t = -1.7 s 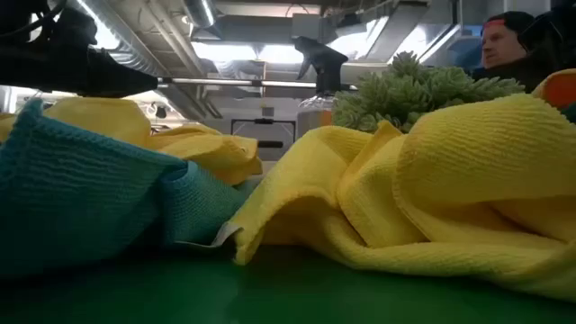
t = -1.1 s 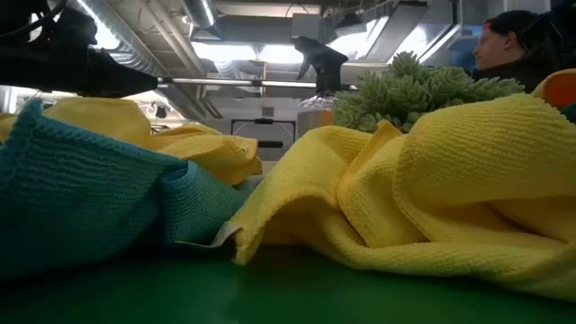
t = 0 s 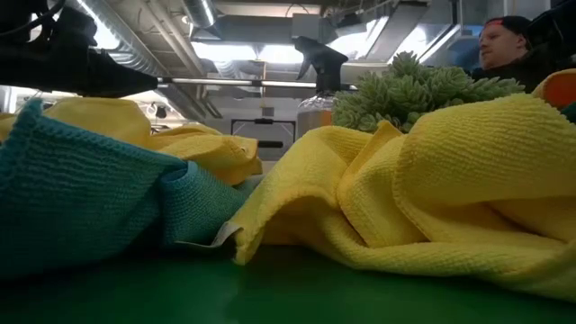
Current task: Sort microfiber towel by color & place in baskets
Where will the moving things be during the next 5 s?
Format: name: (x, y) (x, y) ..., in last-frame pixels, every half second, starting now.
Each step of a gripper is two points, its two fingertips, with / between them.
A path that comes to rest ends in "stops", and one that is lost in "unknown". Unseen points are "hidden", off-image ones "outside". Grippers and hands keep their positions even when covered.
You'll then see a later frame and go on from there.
small yellow microfiber towel: (187, 144) (187, 144) (187, 144) (187, 144) (187, 144) (187, 144) (187, 144) (188, 144) (190, 145) (194, 128) (202, 83)
robot's left gripper: (157, 85)/(157, 82) (157, 84)/(157, 82) (157, 87)/(158, 82) (158, 82)/(157, 67) (169, 64)/(164, 46) (200, 76)/(194, 63) (213, 106)/(205, 96) (208, 126)/(200, 116) (200, 144)/(193, 137) (207, 110)/(207, 109) (208, 13)/(208, 13)

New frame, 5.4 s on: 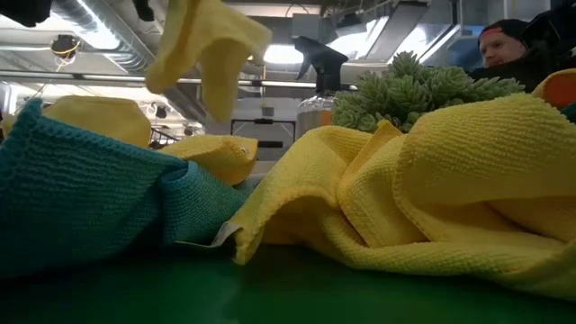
small yellow microfiber towel: (208, 47) (205, 84) (239, 121) (223, 136) (219, 139) (219, 148) (218, 157) (219, 159) (220, 160) hidden hidden
robot's left gripper: outside (213, 5)/(213, 5) (243, 65)/(243, 65) (220, 90)/(220, 90) (223, 79)/(223, 79) (227, 121)/(227, 121) (225, 120)/(231, 120) (234, 120)/(243, 113) (227, 127)/(236, 117) (222, 112)/(228, 103) (233, 99)/(237, 89)
robot's right gripper: (475, 71)/(473, 73) (475, 71)/(473, 73) (475, 71)/(473, 73) (475, 71)/(474, 73) (475, 71)/(474, 73) (475, 71)/(474, 73) (475, 71)/(474, 72) (475, 58)/(473, 60) (475, 59)/(473, 61) (475, 59)/(473, 61) (484, 10)/(478, 19)

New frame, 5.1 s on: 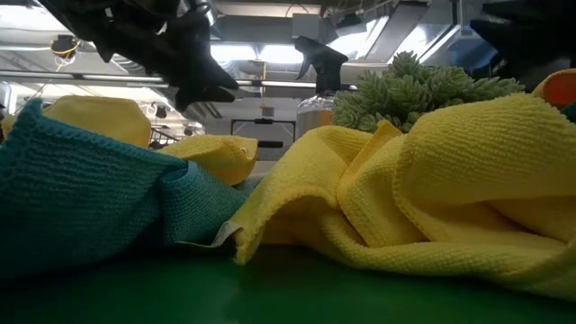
orange microfiber towel: hidden hidden hidden hidden hidden hidden hidden (494, 80) (448, 68) (473, 86) (445, 110)
robot's right gripper: outside/(478, 13) outside (490, 1)/(474, 33) (539, 99)/(523, 111) (556, 136)/(539, 140) (552, 141)/(543, 143) (549, 114)/(548, 115) (462, 22)/(462, 22) (467, 4)/(467, 4) (472, 40)/(472, 40) (435, 59)/(435, 59)

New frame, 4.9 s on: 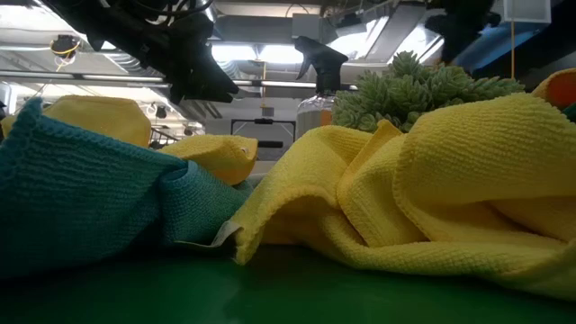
fluffy yellow microfiber towel: (131, 148) (131, 148) (131, 148) (131, 148) (131, 148) (131, 148) (131, 148) (131, 148) (131, 148) (129, 142) (120, 115)
robot's left gripper: (232, 99)/(237, 91) (232, 99)/(237, 91) (233, 99)/(238, 91) (233, 99)/(238, 91) (233, 99)/(238, 91) (233, 99)/(238, 91) (237, 82)/(236, 68) (205, 100)/(200, 86) (192, 158)/(186, 150) (187, 171)/(184, 167) (203, 84)/(203, 84)
robot's right gripper: (444, 61)/(444, 61) (457, 70)/(457, 70) (476, 110)/(476, 110) (452, 141)/(452, 141) (455, 143)/(457, 143) (447, 113)/(455, 112) (455, 93)/(462, 96) (454, 93)/(461, 96) (454, 93)/(461, 96) (451, 92)/(457, 95) (401, 61)/(405, 70)

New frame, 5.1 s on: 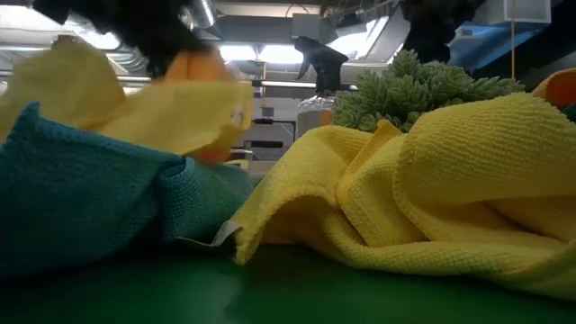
orange microfiber towel: (196, 103) (220, 65) (218, 48) (217, 53) (273, 54) (275, 53) (285, 55) (285, 58) (283, 60) stops
fluffy yellow microfiber towel: (119, 110) (135, 144) (155, 157) stops
teal microfiber towel: (101, 198) (104, 223) stops
robot's left gripper: (211, 50)/(211, 49) outside outside outside outside outside outside outside stops
robot's right gripper: (397, 57)/(400, 67) (392, 52)/(395, 62) (359, 9)/(359, 24) (323, 1)/(323, 15) outside/(291, 11) outside outside/(305, 14) outside/(307, 9) outside/(298, 5) outside outside

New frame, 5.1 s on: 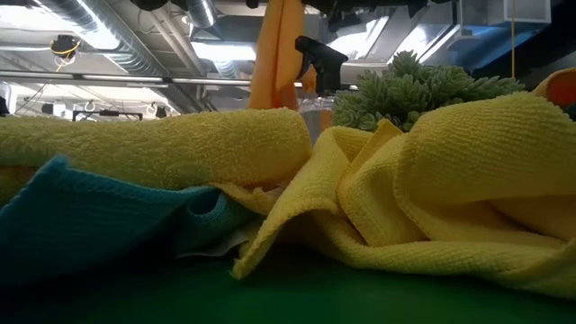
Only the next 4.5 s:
orange microfiber towel: (279, 61) (320, 60) (360, 59) (396, 79) (433, 98) (455, 110) hidden hidden hidden hidden
robot's right gripper: outside outside outside outside (472, 46)/(472, 46) (461, 118)/(461, 118) (466, 169)/(467, 169) (463, 182)/(463, 182) (466, 149)/(466, 149) (471, 144)/(474, 142)

